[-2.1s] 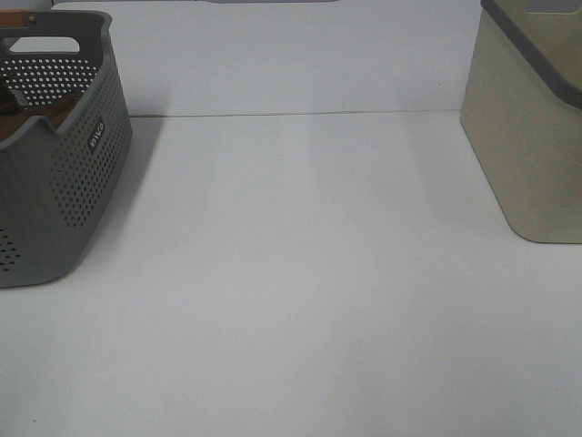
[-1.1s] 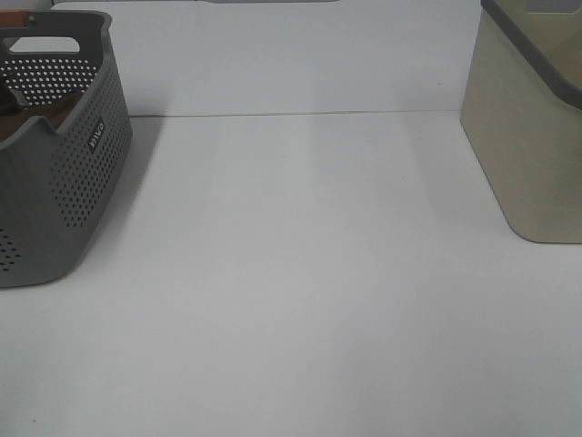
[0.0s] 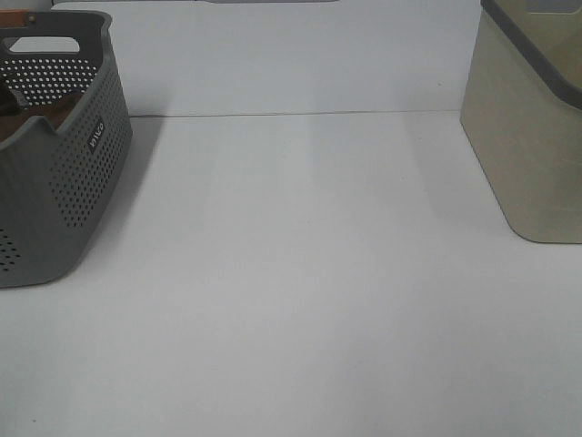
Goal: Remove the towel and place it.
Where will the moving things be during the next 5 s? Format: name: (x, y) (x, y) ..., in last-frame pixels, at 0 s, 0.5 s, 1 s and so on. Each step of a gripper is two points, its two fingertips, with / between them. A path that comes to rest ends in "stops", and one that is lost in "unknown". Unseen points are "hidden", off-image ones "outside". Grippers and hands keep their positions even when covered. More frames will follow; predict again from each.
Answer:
left gripper: outside outside outside outside outside outside outside outside outside (0, 80)/(10, 76) (0, 99)/(14, 96)

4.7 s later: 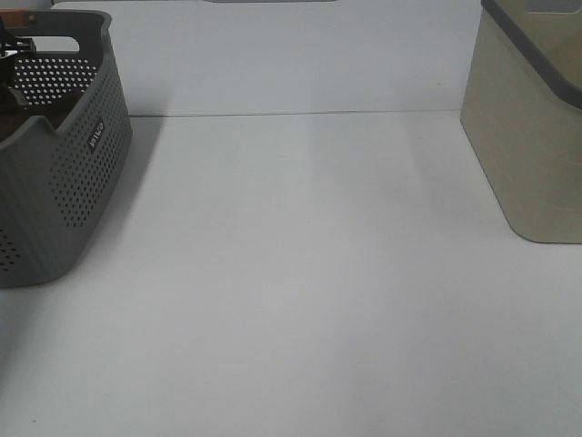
brown towel: (23, 123) (23, 123) (23, 123) (24, 113) (27, 85) (43, 67) (102, 67) (189, 83) (215, 87) (219, 78) (224, 74)
left gripper: (0, 91)/(13, 87) (0, 106)/(15, 103) (1, 105)/(11, 103) (2, 103)/(7, 102) outside outside outside outside outside outside outside
right gripper: outside outside outside outside outside outside outside (545, 183)/(520, 206) (449, 118)/(417, 148) (378, 109)/(343, 134) (336, 114)/(319, 129)

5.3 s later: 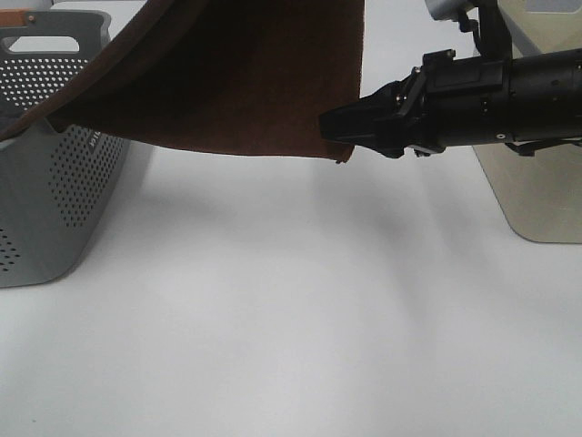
brown towel: (227, 73) (230, 73) (264, 99) (316, 99) (353, 92) (336, 91) (315, 81) (328, 76) (336, 79) (338, 107) (346, 152)
right gripper: (322, 120)/(320, 128) (326, 114)/(325, 122) (380, 109)/(383, 118) outside outside outside outside outside outside outside (516, 138)/(523, 145)

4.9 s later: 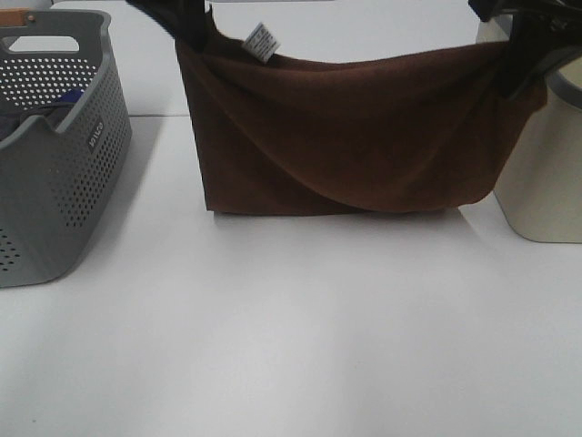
brown towel: (350, 132) (332, 214) (316, 299) (317, 302) (318, 307) (319, 313) stops
left gripper: (194, 49)/(201, 49) (131, 247)/(141, 247) (95, 427)/(106, 428) (92, 419)/(107, 420) (87, 343)/(124, 347) (82, 266)/(140, 273) (75, 181)/(148, 184) (90, 121)/(151, 123) (155, 125)/(205, 128) (179, 144)/(225, 149) (181, 156)/(225, 162)
right gripper: (500, 91)/(507, 97) (548, 233)/(556, 240) outside outside outside outside (470, 176)/(538, 176) (403, 130)/(453, 127) (379, 135)/(420, 129) (379, 169)/(414, 163) (383, 179)/(416, 173)

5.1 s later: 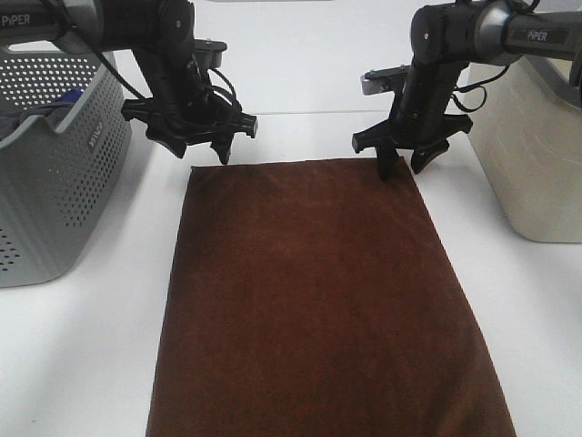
brown towel: (320, 317) (320, 317) (321, 316) (321, 315) (320, 313) (318, 311) (307, 289) (301, 278) (297, 280) (297, 285) (297, 285)
left gripper: (180, 158)/(225, 165) (176, 159)/(220, 166) (171, 165)/(215, 172) (173, 170)/(211, 176) (190, 172)/(212, 175) (207, 174)/(213, 175) (211, 110)/(216, 111) (214, 88)/(219, 88) (208, 86)/(223, 87) (194, 81)/(226, 84) outside
right gripper: (384, 179)/(416, 173) (386, 182)/(420, 175) (393, 179)/(410, 176) (398, 177)/(403, 176) (398, 175)/(402, 174) (397, 173)/(402, 172) (388, 118)/(392, 117) (374, 91)/(379, 90) (367, 95)/(384, 93) (366, 98)/(403, 92) (381, 62)/(427, 58)

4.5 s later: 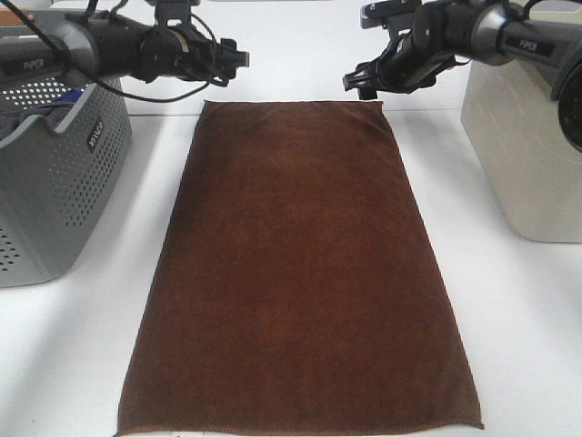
right gripper: (366, 98)/(405, 92) (382, 60)/(429, 56) (404, 37)/(456, 36) (465, 118)/(503, 125) (526, 199)/(550, 213) (567, 253)/(580, 271) outside outside outside outside outside

